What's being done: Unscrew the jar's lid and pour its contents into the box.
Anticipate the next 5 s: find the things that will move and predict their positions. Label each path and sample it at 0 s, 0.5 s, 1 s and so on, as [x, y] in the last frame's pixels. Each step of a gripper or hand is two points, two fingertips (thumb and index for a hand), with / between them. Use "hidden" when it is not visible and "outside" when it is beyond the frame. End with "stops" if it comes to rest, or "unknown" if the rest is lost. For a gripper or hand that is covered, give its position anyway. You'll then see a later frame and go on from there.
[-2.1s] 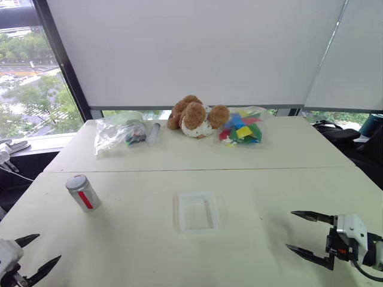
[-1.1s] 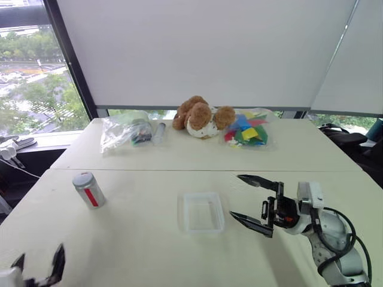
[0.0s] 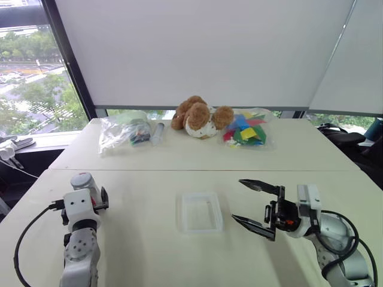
silver jar with red stripe: [89, 192] [90, 191] [119, 187] [172, 188] [178, 193] [181, 197] [187, 210] [186, 206] [183, 194] stops
silver screw lid: [81, 179] [83, 178] [114, 172] [169, 169] [175, 174] [180, 178] [188, 191] [185, 187] [181, 176] stops
left gripper: [71, 193]/[102, 187] [77, 186]/[98, 181] [113, 176]/[128, 178] [174, 172]/[182, 187] [180, 175]/[187, 193] [184, 179]/[192, 198] [193, 192]/[198, 216] [191, 186]/[196, 211] [186, 175]/[194, 196] stops
right gripper: [238, 181]/[232, 215] [237, 180]/[230, 212] [218, 168]/[210, 199] [179, 152]/[172, 180] [170, 157]/[161, 183] [168, 165]/[164, 190] [170, 183]/[178, 210] [171, 161]/[183, 198] [177, 155]/[175, 184] [172, 155]/[166, 182] [179, 160]/[175, 186]

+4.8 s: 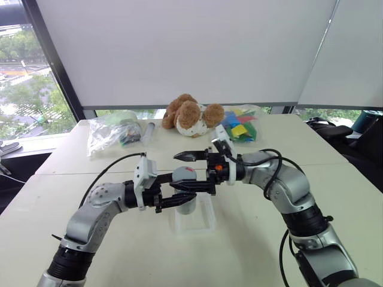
right gripper: [173, 157]/[169, 184] [188, 163]/[185, 189] [195, 155]/[193, 180] [173, 163]/[168, 190] [178, 161]/[174, 187] [196, 160]/[193, 184] [190, 160]/[187, 184] [178, 161]/[174, 185] [174, 162]/[170, 187] [174, 164]/[171, 187] [174, 167]/[172, 188]
human hand: outside outside outside outside outside [376, 158]/[353, 154] [363, 150]/[345, 145] [346, 140]/[334, 133] [362, 124]/[352, 115] outside outside

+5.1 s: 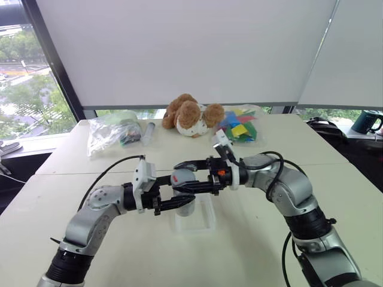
silver jar with red stripe: [184, 195] [179, 190] [172, 184] [168, 175] [178, 169] [188, 162] [187, 169] [178, 164] [110, 185] [82, 196] [79, 199]
silver screw lid: [183, 178] [216, 187] [257, 200] [283, 208] [285, 208] stops
left gripper: [187, 177]/[196, 197] [182, 173]/[190, 192] [176, 169]/[183, 185] [172, 162]/[178, 176] [183, 161]/[189, 170] [194, 160]/[200, 164] [193, 169]/[199, 175] [188, 170]/[184, 154] [103, 177]/[119, 177] [71, 190]/[91, 186] [63, 197]/[90, 198]
right gripper: [174, 167]/[172, 188] [211, 174]/[206, 191] [259, 183]/[248, 196] [286, 185]/[272, 200] [273, 188]/[261, 208] [260, 191]/[249, 216] [253, 191]/[241, 214] [251, 191]/[239, 214] [238, 187]/[230, 218] [240, 190]/[233, 222] [260, 199]/[254, 231]

